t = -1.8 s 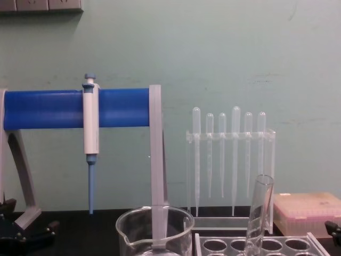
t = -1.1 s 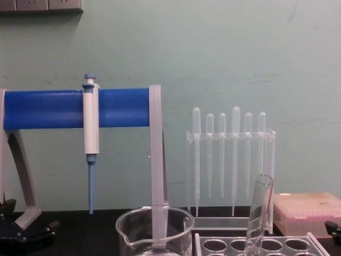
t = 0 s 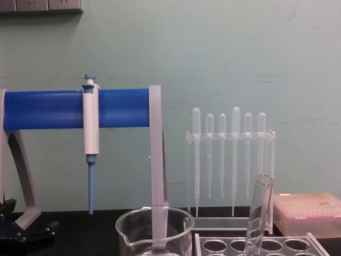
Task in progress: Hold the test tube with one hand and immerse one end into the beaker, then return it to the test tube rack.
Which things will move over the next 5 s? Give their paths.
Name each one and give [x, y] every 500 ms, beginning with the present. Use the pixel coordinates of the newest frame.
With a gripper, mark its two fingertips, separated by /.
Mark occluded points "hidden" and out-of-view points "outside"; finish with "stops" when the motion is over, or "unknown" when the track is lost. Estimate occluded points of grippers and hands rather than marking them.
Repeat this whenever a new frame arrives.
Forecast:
glass test tube: [254, 241] [254, 241] [254, 241] [254, 241] [254, 241] [254, 241] [256, 239] [261, 221] [262, 183] [261, 145] [259, 132]
robot's right gripper: outside [340, 237]/outside [282, 247]/[306, 207] [245, 236]/[274, 202] [236, 226]/[266, 195] [239, 222]/[262, 198] [247, 214]/[257, 205] [254, 201]/[261, 194] [257, 155]/[262, 149] [254, 113]/[259, 109] [251, 99]/[256, 95]

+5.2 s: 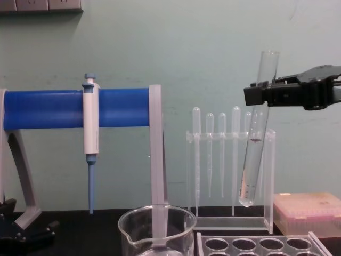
glass test tube: [258, 129] [258, 128] [258, 128] [258, 128] [258, 128] [258, 128] [258, 128] [258, 128] [258, 128] [258, 128] [248, 127]

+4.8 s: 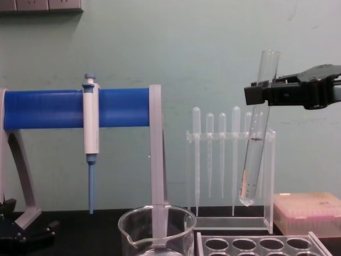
glass test tube: [258, 128] [232, 127] [205, 125] [178, 124] [168, 179] [166, 217] [168, 227] stops
robot's right gripper: [251, 98]/[256, 93] [251, 98]/[256, 93] [230, 83]/[235, 79] [170, 91]/[176, 88] [157, 153]/[163, 148] [154, 191]/[161, 184] [157, 202]/[163, 195] stops

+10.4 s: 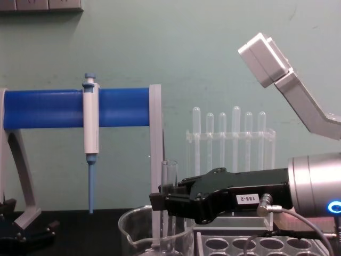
glass test tube: [168, 227] [168, 227] [180, 184] [192, 141] [210, 114] [250, 149] [271, 180] [261, 206] [260, 230] [260, 234] [262, 237]
robot's right gripper: [157, 201]/[163, 194] [157, 201]/[163, 194] [157, 201]/[163, 194] [163, 146]/[169, 141] [207, 71]/[212, 67] [274, 113]/[278, 107] [264, 146]/[268, 140] [255, 175]/[259, 169] [253, 206]/[257, 199] [251, 208]/[257, 198] [252, 149]/[270, 132]

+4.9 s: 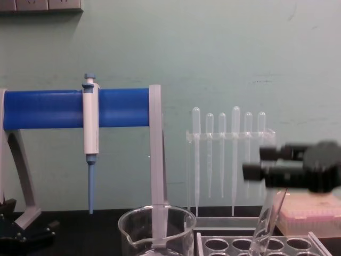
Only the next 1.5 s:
robot's right gripper: [248, 172]/[263, 154] [289, 116]/[324, 104] [340, 173]/outside [338, 184]/outside

